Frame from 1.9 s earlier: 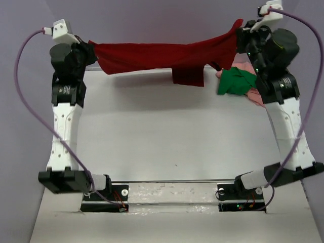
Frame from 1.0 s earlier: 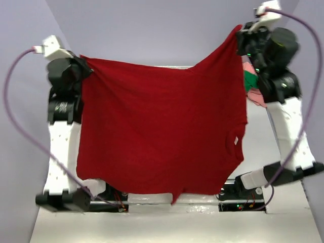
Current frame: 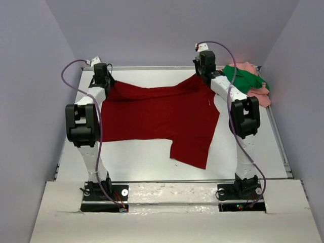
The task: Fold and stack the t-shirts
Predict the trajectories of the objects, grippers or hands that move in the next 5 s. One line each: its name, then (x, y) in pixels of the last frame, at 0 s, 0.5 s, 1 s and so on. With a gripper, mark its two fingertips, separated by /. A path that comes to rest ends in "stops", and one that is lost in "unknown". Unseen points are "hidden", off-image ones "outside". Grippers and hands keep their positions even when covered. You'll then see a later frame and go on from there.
red t-shirt: (163, 117) (162, 113) (161, 108) (161, 105) (161, 105) (160, 106) (160, 107) (160, 109) (160, 112) (160, 114) (160, 116)
left gripper: (116, 83)/(114, 80) (113, 76)/(111, 74) (110, 70)/(109, 68) (109, 67)/(107, 65) (108, 67)/(107, 65) (107, 69)/(106, 67) (106, 73)/(105, 71) (105, 75)/(104, 73) (104, 80)/(104, 77) (103, 82)/(102, 79) (103, 86)/(102, 83)
right gripper: (196, 74)/(198, 74) (197, 64)/(199, 63) (198, 54)/(200, 53) (199, 48)/(200, 46) (198, 49)/(199, 47) (198, 50)/(199, 48) (199, 51)/(201, 49) (202, 56)/(204, 54) (204, 64)/(206, 62) (205, 78)/(207, 75) (204, 89)/(206, 86)

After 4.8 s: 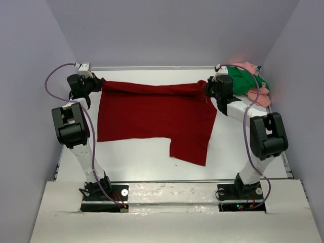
left gripper: (103, 84)/(103, 81) (102, 89)/(101, 87) (100, 93)/(96, 82) (96, 90)/(87, 72) (105, 88)/(96, 72) (107, 92)/(100, 81) (107, 95)/(100, 87) (106, 97)/(100, 90) (106, 98)/(99, 95) (108, 93)/(100, 95) (112, 92)/(104, 93)
right gripper: (205, 87)/(207, 85) (203, 91)/(206, 89) (201, 94)/(207, 94) (200, 88)/(210, 89) (199, 86)/(208, 88) (198, 87)/(207, 90) (198, 87)/(207, 90) (198, 89)/(207, 90) (198, 90)/(207, 92) stops

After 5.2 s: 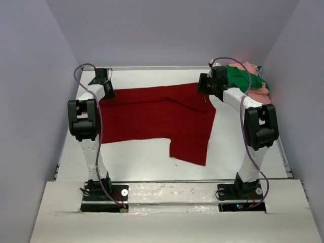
left gripper: (115, 96)/(106, 98) (114, 102)/(106, 104) (110, 93)/(102, 95) (110, 94)/(101, 96) (111, 100)/(103, 102) (110, 101)/(102, 102) (108, 98)/(100, 100) (106, 97)/(98, 100) (104, 97)/(95, 100) (103, 97)/(94, 102) (103, 98)/(92, 103)
right gripper: (198, 92)/(207, 93) (198, 92)/(207, 94) (197, 91)/(206, 92) (181, 88)/(190, 89) (177, 95)/(185, 95) (181, 99)/(187, 99) (183, 100)/(188, 99) (177, 86)/(186, 87) (179, 98)/(188, 98) (180, 99)/(188, 99) (181, 100)/(187, 99)

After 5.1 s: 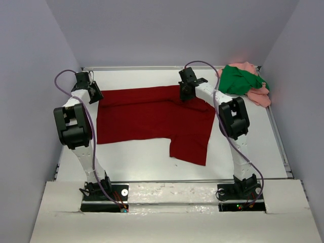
right gripper: (182, 100)/(187, 100) (181, 104)/(186, 103) (173, 110)/(187, 111) (180, 92)/(185, 92) (182, 109)/(187, 109) (180, 113)/(184, 112) (180, 105)/(184, 105) (191, 97)/(195, 97) (196, 99)/(200, 99) (197, 98)/(204, 98) (200, 101)/(210, 102)

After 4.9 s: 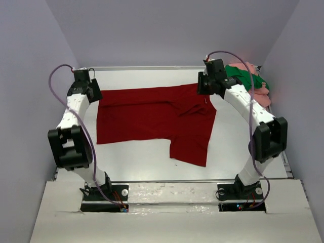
left gripper: (102, 98)/(91, 102) (105, 119)/(91, 102) (107, 129)/(94, 154) (105, 131)/(95, 152) (104, 131)/(96, 147) (104, 132)/(95, 150) (104, 133)/(94, 153) (104, 134)/(95, 150) (103, 133)/(97, 147) (103, 133)/(98, 146) (103, 133)/(99, 144)
right gripper: (198, 94)/(208, 94) (206, 130)/(219, 133) (205, 141)/(218, 145) (204, 142)/(217, 147) (203, 144)/(215, 149) (203, 146)/(215, 152) (203, 148)/(214, 154) (203, 150)/(214, 156) (199, 150)/(210, 156) (200, 154)/(209, 160) (202, 163)/(212, 167)

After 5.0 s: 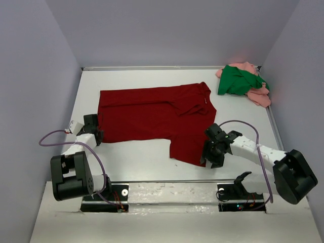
red t-shirt: (160, 118) (160, 118) (160, 118) (160, 115) (158, 110) (157, 107) (156, 104) (155, 103) stops
left gripper: (103, 133)/(99, 144) (103, 132)/(99, 144) (103, 134)/(101, 140) (103, 125)/(101, 129) (101, 116)/(100, 118) (100, 110)/(99, 113) (100, 106)/(98, 109) (100, 101)/(98, 103) (100, 95)/(98, 98) (101, 91)/(99, 94) (104, 88)/(98, 94)
right gripper: (201, 162)/(213, 167) (205, 165)/(210, 166) (204, 163)/(207, 164) (202, 139)/(204, 140) (209, 121)/(211, 123) (212, 110)/(214, 112) (213, 100)/(214, 102) (209, 94)/(211, 96) (206, 89)/(207, 91) (202, 82)/(204, 83) (196, 80)/(203, 82)

